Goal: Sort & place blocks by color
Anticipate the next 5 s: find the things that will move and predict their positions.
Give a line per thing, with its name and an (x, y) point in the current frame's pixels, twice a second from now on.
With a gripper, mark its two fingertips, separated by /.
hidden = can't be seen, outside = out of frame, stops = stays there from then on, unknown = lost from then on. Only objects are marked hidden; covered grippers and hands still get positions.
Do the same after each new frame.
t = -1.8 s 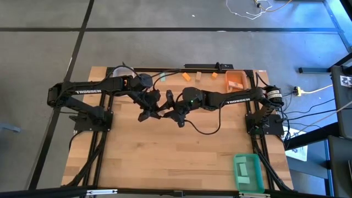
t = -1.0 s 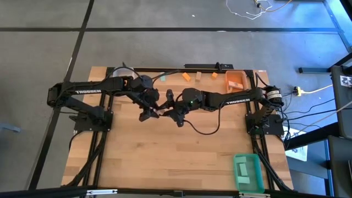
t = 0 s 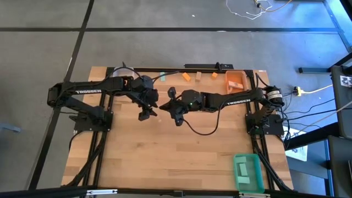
tan wooden block: (156, 109) hidden hidden hidden hidden hidden hidden hidden (163, 119) stops
robot's left gripper: (158, 108)/(157, 115) (143, 102)/(145, 109) (126, 102)/(130, 108) (125, 103)/(130, 108) (132, 107)/(137, 112) (131, 106)/(136, 110) (135, 106)/(140, 110) (148, 108)/(152, 113) (153, 107)/(157, 112) (144, 101)/(148, 107) (143, 97)/(147, 103)
robot's right gripper: (159, 108)/(159, 108) (161, 108)/(161, 108) (160, 108)/(160, 108) (150, 111)/(150, 107) (158, 104)/(158, 100) (163, 103)/(163, 99) (163, 103)/(163, 99) (164, 103)/(164, 99) (169, 105)/(169, 101) (170, 116)/(169, 112) (168, 117)/(166, 112)

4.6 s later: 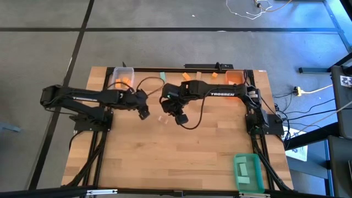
robot's left gripper: (144, 100)/(148, 106) (142, 97)/(146, 103) (133, 97)/(137, 103) (131, 96)/(135, 101) (131, 97)/(135, 103) (131, 97)/(135, 103) (131, 97)/(135, 103) (131, 96)/(135, 103) (132, 93)/(136, 100) (141, 89)/(145, 94) (153, 83)/(157, 88)
robot's right gripper: (169, 116)/(168, 112) (168, 119)/(166, 112) (158, 120)/(161, 113) (159, 126)/(162, 119) (161, 125)/(164, 118) (161, 125)/(163, 117) (161, 121)/(162, 119) (172, 107)/(173, 105) (188, 93)/(189, 91) (213, 79)/(215, 78) (233, 86)/(235, 85)

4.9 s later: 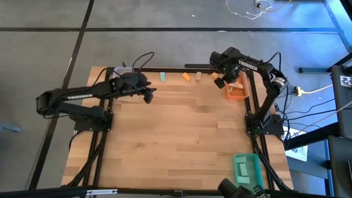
robot's right gripper: (231, 83)/(232, 82) (236, 94)/(237, 93) (235, 94)/(238, 92) (209, 77)/(213, 76) (199, 72)/(201, 72) (200, 72)/(203, 72) (197, 72)/(200, 72) (197, 72)/(200, 72) (197, 72)/(200, 72) stops

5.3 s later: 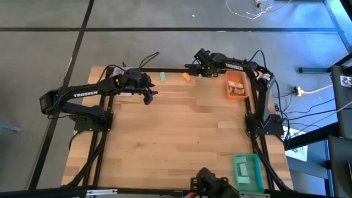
tan wooden block: (199, 76) (199, 76) (199, 76) (199, 76) hidden hidden (213, 86) (231, 84) (238, 88) (239, 91) (239, 92)
robot's left gripper: (155, 86)/(158, 92) (155, 86)/(158, 92) (155, 86)/(158, 92) (155, 86)/(158, 92) (155, 86)/(158, 92) (155, 86)/(158, 92) (155, 86)/(158, 92) (155, 86)/(158, 92) (155, 86)/(158, 92) (155, 86)/(158, 92) (152, 71)/(157, 75)
robot's right gripper: (196, 75)/(202, 76) (195, 77)/(201, 78) (195, 79)/(201, 80) (196, 79)/(199, 79) (196, 80)/(201, 80) (197, 84)/(201, 83) (210, 86)/(213, 84) (229, 82)/(233, 79) (237, 88)/(241, 86) (235, 89)/(242, 85) (201, 74)/(207, 71)

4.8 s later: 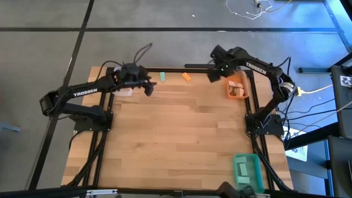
orange rectangular block: (186, 76) (186, 76) hidden hidden hidden hidden hidden (175, 77) (172, 77) (169, 77) (168, 77)
robot's left gripper: (152, 78)/(156, 84) (156, 66)/(160, 71) (156, 67)/(161, 72) (157, 67)/(161, 72) (157, 67)/(161, 72) (157, 67)/(161, 72) (160, 67)/(161, 75) (167, 71)/(166, 80) stops
robot's right gripper: (219, 81)/(226, 78) (190, 71)/(195, 68) (184, 76)/(189, 73) (185, 81)/(190, 77) (187, 80)/(190, 79) (184, 83)/(186, 81) (178, 79)/(179, 77) (175, 80)/(176, 78) (172, 80)/(173, 78) (170, 80)/(170, 78) (170, 80)/(170, 78)

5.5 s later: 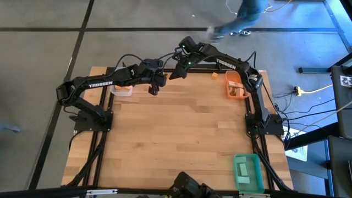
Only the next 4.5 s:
orange rectangular block: (168, 76) hidden hidden (122, 87) stops
robot's left gripper: (166, 76)/(166, 77) (150, 71)/(150, 72) (125, 76)/(126, 77) (121, 83)/(123, 84) (121, 85)/(124, 86) (126, 77)/(129, 78) (145, 71)/(148, 71) (153, 73)/(156, 73) stops
robot's right gripper: (169, 79)/(170, 78) (173, 72)/(174, 70) (174, 67)/(176, 64) (174, 66)/(175, 63) (174, 66)/(175, 63) (174, 66)/(175, 63) (180, 64)/(185, 61) (196, 71)/(201, 67) (208, 75)/(215, 72) (210, 76)/(216, 73)

